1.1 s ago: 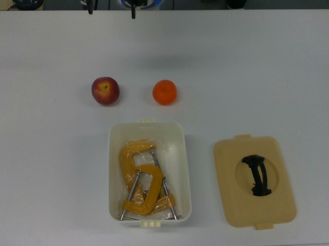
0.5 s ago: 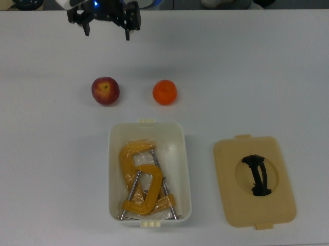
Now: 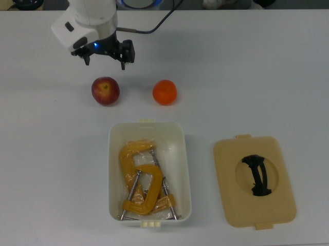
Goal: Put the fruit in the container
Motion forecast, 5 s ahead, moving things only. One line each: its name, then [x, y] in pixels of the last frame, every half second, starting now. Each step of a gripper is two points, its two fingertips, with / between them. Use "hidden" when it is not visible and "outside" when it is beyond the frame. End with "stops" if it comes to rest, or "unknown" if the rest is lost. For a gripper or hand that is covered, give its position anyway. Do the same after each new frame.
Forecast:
red apple: [105, 91] [105, 91] [107, 92] [105, 93] [111, 103] [136, 140] [130, 157] stops
orange fruit: [164, 92] [164, 92] [164, 92] [164, 92] [164, 92] [164, 92] [164, 92] [164, 92] [165, 92] [160, 86] [153, 81]
gripper: [90, 63]/[122, 67] [91, 76]/[122, 80] [94, 85]/[122, 88] [89, 88]/[116, 91] [93, 95]/[126, 98] [120, 128]/[157, 132] [130, 89]/[164, 90] [150, 79]/[179, 74] [151, 93]/[178, 88] [150, 93]/[174, 90] [138, 80]/[168, 78]

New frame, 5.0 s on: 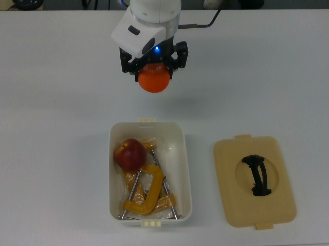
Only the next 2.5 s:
red apple: [131, 155] [131, 155] [136, 154] stops
orange fruit: [154, 77] [149, 129] [169, 160] stops
gripper: [138, 78]/[168, 76] [134, 129]/[164, 131] [124, 129]/[160, 133] [114, 68]/[150, 75] [114, 30]/[151, 34] [99, 25]/[137, 32]

